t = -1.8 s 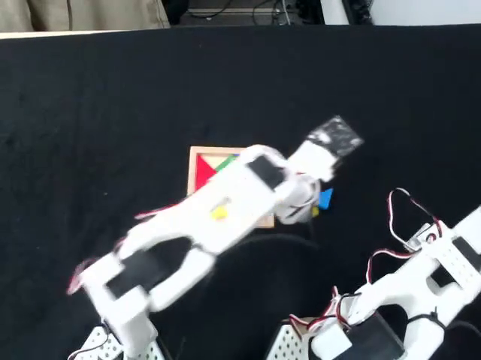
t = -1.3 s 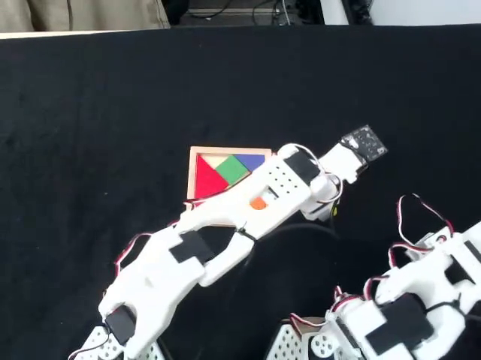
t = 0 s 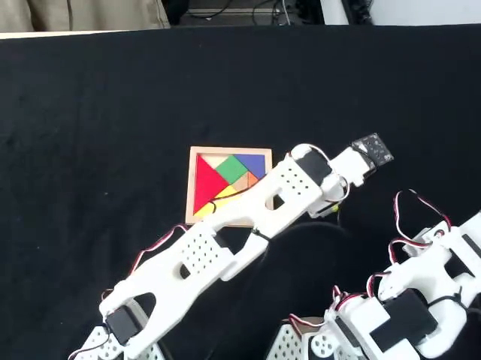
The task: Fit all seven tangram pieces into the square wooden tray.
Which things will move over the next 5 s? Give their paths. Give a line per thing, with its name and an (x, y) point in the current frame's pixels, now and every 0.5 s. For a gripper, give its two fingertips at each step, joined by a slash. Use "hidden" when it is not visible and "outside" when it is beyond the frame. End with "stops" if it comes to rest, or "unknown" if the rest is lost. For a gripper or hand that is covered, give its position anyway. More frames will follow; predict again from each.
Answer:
left gripper: (325, 205)/(316, 193) (314, 195)/(305, 184) (266, 191)/(255, 180) (229, 188)/(220, 178) (192, 186)/(185, 177) (185, 190)/(180, 178) (185, 193)/(179, 180) (186, 192)/(180, 179) (188, 190)/(182, 178) (190, 188)/(183, 176) (195, 189)/(189, 181)

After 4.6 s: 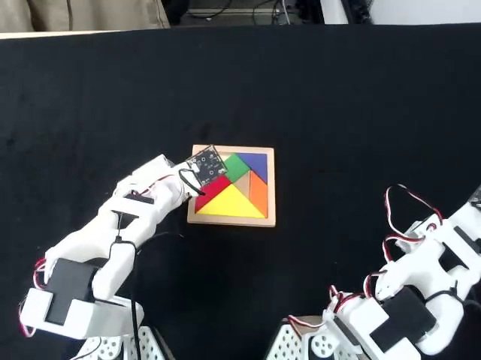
small blue triangle: hidden hidden hidden hidden hidden hidden (206, 173) (209, 169) (212, 166) (215, 163) (222, 164)
left gripper: (190, 187)/(183, 175) (196, 189)/(190, 182) (205, 189)/(199, 185) (215, 189)/(209, 187) (218, 187)/(212, 185) (217, 182)/(211, 182) (215, 179)/(208, 179) (207, 177)/(201, 177) (199, 175)/(195, 175) (201, 171)/(196, 172) (208, 184)/(203, 186)

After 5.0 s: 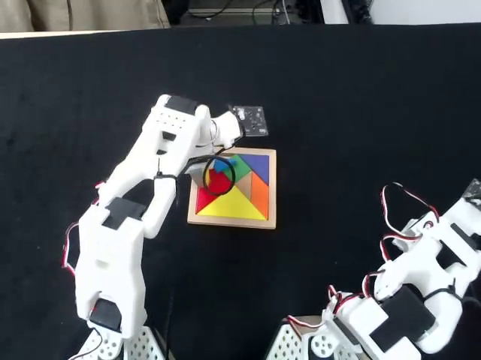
small blue triangle: (222, 164) (220, 159) (218, 157) (218, 157) (218, 157) (217, 158) (212, 160) (210, 161) stops
square wooden tray: (233, 187) (233, 187) (233, 187) (233, 187) (233, 187) (233, 187) (230, 188) (229, 189) (227, 189) (226, 191) (225, 193)
large red triangle: (210, 183) (210, 183) (210, 183) (210, 183) (210, 183) (210, 184) (207, 186) (205, 188) (204, 188) stops
large yellow triangle: (232, 205) (232, 205) (232, 205) (232, 205) (232, 205) (232, 206) (229, 207) (228, 208) (228, 208) (227, 210) (225, 212)
green square: (234, 169) (234, 169) (234, 169) (234, 169) (234, 169) (234, 169) (230, 170) (228, 171) (226, 172) stops
purple triangle: (259, 165) (259, 165) (259, 165) (259, 165) (259, 165) (258, 165) (253, 166) (251, 166) (249, 166) stops
left gripper: (208, 184)/(203, 186) (227, 168)/(221, 170) (228, 163)/(223, 165) (212, 148)/(207, 151) (154, 130)/(151, 137) (168, 145)/(166, 151) (172, 148)/(171, 154) (175, 149)/(174, 155) stops
right gripper: (422, 241)/(427, 245) (422, 241)/(427, 245) (421, 240)/(426, 244) (404, 227)/(409, 231) (343, 184)/(349, 184) (304, 156)/(310, 155) (284, 155)/(290, 154) (274, 153)/(280, 152) (269, 151)/(275, 149) (265, 150)/(271, 149) (261, 151)/(267, 149)

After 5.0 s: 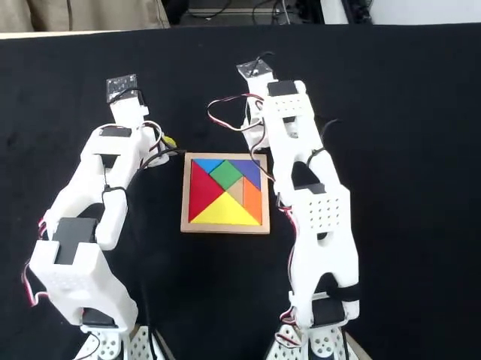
left gripper: (177, 147)/(176, 153) (198, 142)/(196, 150) (201, 144)/(199, 151) (204, 146)/(203, 153) (207, 150)/(207, 157) (197, 155)/(196, 162) (152, 152)/(149, 157) (107, 149)/(101, 152) (75, 169)/(68, 171) (76, 170)/(70, 171) (92, 166)/(86, 166)
right gripper: (261, 151)/(267, 149) (261, 151)/(267, 149) (261, 151)/(267, 149) (261, 151)/(267, 149) (260, 152)/(266, 150) (263, 156)/(269, 155) (288, 154)/(294, 153) (312, 152)/(319, 151) (348, 164)/(354, 164) (368, 173)/(374, 172) (369, 175)/(375, 175)

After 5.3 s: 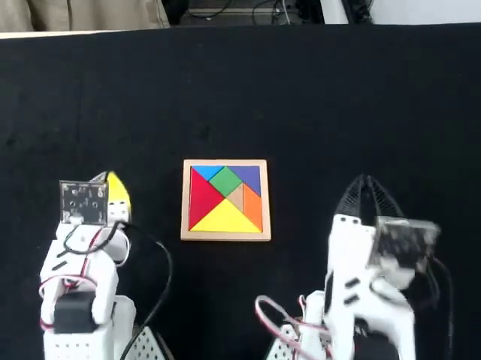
left gripper: (112, 172)/(107, 172) (107, 214)/(101, 213) (107, 232)/(102, 230) stops
right gripper: (362, 175)/(368, 175) (332, 219)/(338, 218) (335, 235)/(341, 235) (318, 232)/(324, 232) stops

